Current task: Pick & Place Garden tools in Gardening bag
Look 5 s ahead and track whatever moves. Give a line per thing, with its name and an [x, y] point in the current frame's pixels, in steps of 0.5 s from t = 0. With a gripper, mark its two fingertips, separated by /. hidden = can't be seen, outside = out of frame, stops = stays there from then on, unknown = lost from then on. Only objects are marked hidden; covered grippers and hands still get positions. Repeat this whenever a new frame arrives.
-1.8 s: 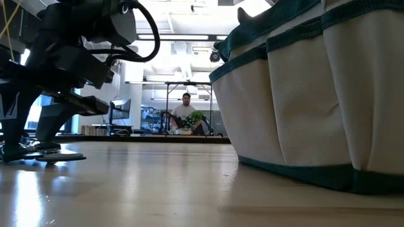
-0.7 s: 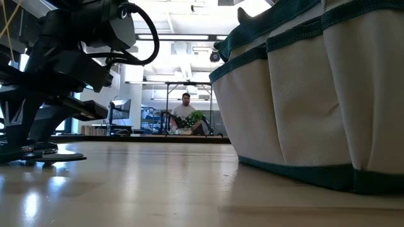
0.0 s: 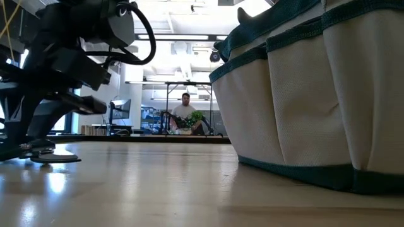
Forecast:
dark pruning shears with wrist strap: [27, 153] [44, 129] [84, 98] [121, 71] [139, 45] [132, 9] hidden hidden hidden hidden hidden
robot's left gripper: [26, 150]/[18, 149] [54, 122]/[48, 121] [81, 80]/[77, 80] [113, 63]/[110, 64] [128, 40]/[127, 42] [125, 8]/[125, 9] outside outside outside outside outside

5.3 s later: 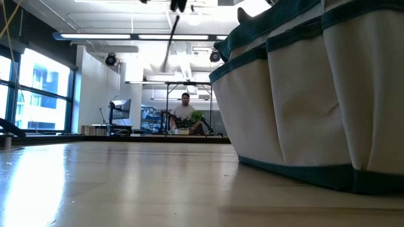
dark pruning shears with wrist strap: [179, 1] [191, 1] [193, 0] [194, 0] [197, 0] [199, 0] [199, 0] [199, 1] [200, 2] [206, 4] [219, 7]
robot's left gripper: outside outside outside outside outside outside outside outside outside [196, 11]/[198, 11] [189, 29]/[191, 30]
robot's right gripper: outside outside outside outside outside outside outside outside outside [202, 2]/[204, 4] [214, 10]/[216, 10]

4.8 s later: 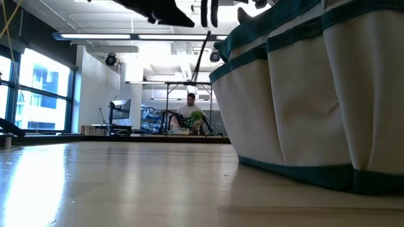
dark pruning shears with wrist strap: [209, 5] [234, 9] [235, 10] [226, 9] [213, 19] [206, 11] stops
robot's left gripper: [192, 24]/[194, 24] [189, 30]/[192, 30] [193, 21]/[193, 16] outside outside [187, 12]/[189, 2] [192, 17]/[194, 7] [203, 15]/[205, 4] [204, 15]/[205, 8] [206, 17]/[206, 12] [204, 19]/[205, 14]
robot's right gripper: [206, 6]/[208, 7] [226, 15]/[228, 13] [230, 26]/[231, 22] [220, 32]/[219, 26] [200, 42]/[198, 36] [198, 35]/[197, 29] [199, 35]/[197, 29] [198, 34]/[197, 28] [198, 38]/[196, 29] [207, 27]/[206, 17] [211, 29]/[211, 19]

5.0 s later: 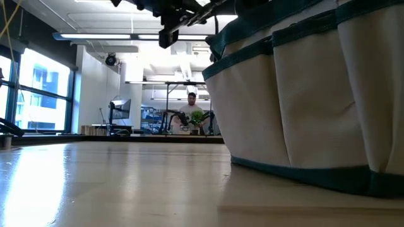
dark pruning shears with wrist strap: [207, 10] [197, 16] [187, 28] [183, 18] [184, 18] [185, 18] [187, 19] [187, 20] [188, 20] [205, 27] [237, 30]
robot's left gripper: [204, 19]/[205, 14] [195, 21]/[196, 18] [192, 12]/[193, 11] outside outside outside outside outside [190, 2]/outside [181, 19]/[186, 18] [154, 46]/[154, 50]
robot's right gripper: [211, 29]/[211, 19] [220, 23]/[222, 16] [218, 9]/[222, 10] [206, 10]/[210, 14] [200, 12]/[204, 17] [196, 5]/[206, 15] outside/[198, 8] [194, 3]/[196, 5] [194, 3]/[196, 6] [203, 13]/[205, 14] outside

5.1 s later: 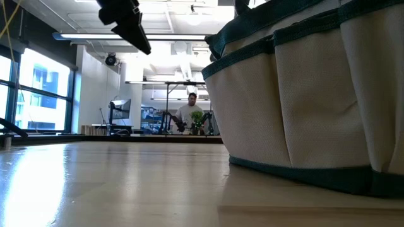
dark pruning shears with wrist strap: [244, 30] hidden hidden [235, 30] [245, 29] [248, 29] hidden hidden hidden hidden hidden
beige canvas gardening bag with green trim: [323, 94] [323, 94] [323, 94] [323, 94] [324, 95] [326, 95] [329, 95] [344, 95] [360, 96] [371, 96] [389, 91]
robot's left gripper: [150, 49]/[150, 53] [146, 54]/[144, 56] [158, 46]/[157, 47] [160, 48]/[159, 49] [154, 60]/[152, 63] stops
robot's right gripper: outside outside outside outside [243, 5]/[243, 10] [248, 39]/[248, 43] [259, 55]/[259, 58] [271, 35]/[271, 38] [283, 26]/[282, 29] [303, 23]/[302, 27] [309, 42]/[308, 45]

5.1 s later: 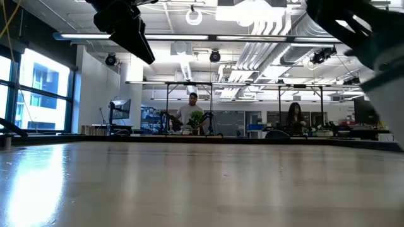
beige canvas gardening bag with green trim: [393, 90] [396, 90] [401, 86] [400, 87] [398, 89] [398, 90] [398, 90] [400, 85] [402, 82] hidden hidden
robot's right gripper: [314, 52]/[313, 54] [321, 59]/[320, 61] [351, 36]/[349, 38] [352, 24]/[351, 26] [347, 29]/[347, 30] outside outside outside outside outside outside

